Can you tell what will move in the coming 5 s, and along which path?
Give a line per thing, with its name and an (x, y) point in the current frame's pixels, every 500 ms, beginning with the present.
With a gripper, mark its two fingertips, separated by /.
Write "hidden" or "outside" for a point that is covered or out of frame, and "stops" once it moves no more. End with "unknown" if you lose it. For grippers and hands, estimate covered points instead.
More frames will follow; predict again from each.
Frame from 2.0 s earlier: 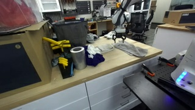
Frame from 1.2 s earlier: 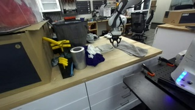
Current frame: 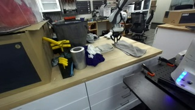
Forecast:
gripper: (117, 44)/(115, 44) (119, 43)/(114, 43) (118, 44)/(116, 44) (117, 44)/(116, 44) (119, 43)/(114, 43) (118, 44)/(114, 45) (116, 44)/(115, 45) (116, 41)/(115, 41) (117, 38)/(117, 38) (115, 39)/(114, 39) (113, 39)/(111, 39)

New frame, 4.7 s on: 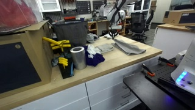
gripper: (113, 39)/(113, 39) (114, 37)/(111, 37) (121, 34)/(115, 34) (124, 37)/(122, 37) (122, 41)/(122, 41) (123, 43)/(123, 43) (128, 40)/(128, 40) (127, 39)/(127, 39) (124, 41)/(124, 41) (124, 42)/(124, 42) (129, 41)/(129, 41)

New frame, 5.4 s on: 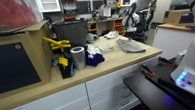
gripper: (130, 39)/(129, 39) (131, 35)/(126, 36) (138, 29)/(130, 31) (144, 33)/(138, 35) (146, 32)/(140, 35) (138, 38)/(134, 40) (131, 47)/(130, 48) (130, 47)/(130, 47) (131, 50)/(131, 50) stops

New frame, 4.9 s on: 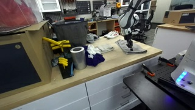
grey towel: (130, 47) (130, 48) (128, 49) (126, 49) (124, 50) stops
gripper: (132, 51)/(132, 51) (131, 51)/(131, 51) (129, 52)/(129, 52) (123, 54)/(123, 54) (120, 54)/(120, 55) (123, 47)/(122, 47) (122, 45)/(121, 45) (119, 40)/(119, 41) (119, 37)/(118, 38) (120, 40)/(119, 41) (120, 40)/(120, 41)

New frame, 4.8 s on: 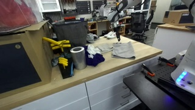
grey towel: (124, 50) (124, 50) (124, 50) (124, 50) (123, 50) (123, 49) (123, 47) (123, 46) (122, 43) stops
gripper: (120, 40)/(119, 41) (122, 41)/(122, 42) (123, 43)/(123, 44) (122, 45)/(122, 45) (120, 45)/(120, 46) (121, 46)/(121, 46) (122, 45)/(122, 45) (121, 42)/(121, 42) (119, 38)/(119, 38) stops

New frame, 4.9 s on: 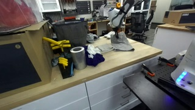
grey towel: (122, 42) (122, 42) (123, 43) (123, 44) (123, 45) (123, 46) (124, 47) (126, 50) (127, 52) stops
gripper: (118, 38)/(118, 38) (120, 39)/(120, 39) (124, 39)/(124, 40) (123, 42)/(124, 43) (122, 44)/(122, 45) (121, 44)/(121, 45) (121, 44)/(122, 47) (125, 47)/(125, 53) (125, 47)/(125, 51) (121, 33)/(119, 36) (124, 35)/(121, 38)

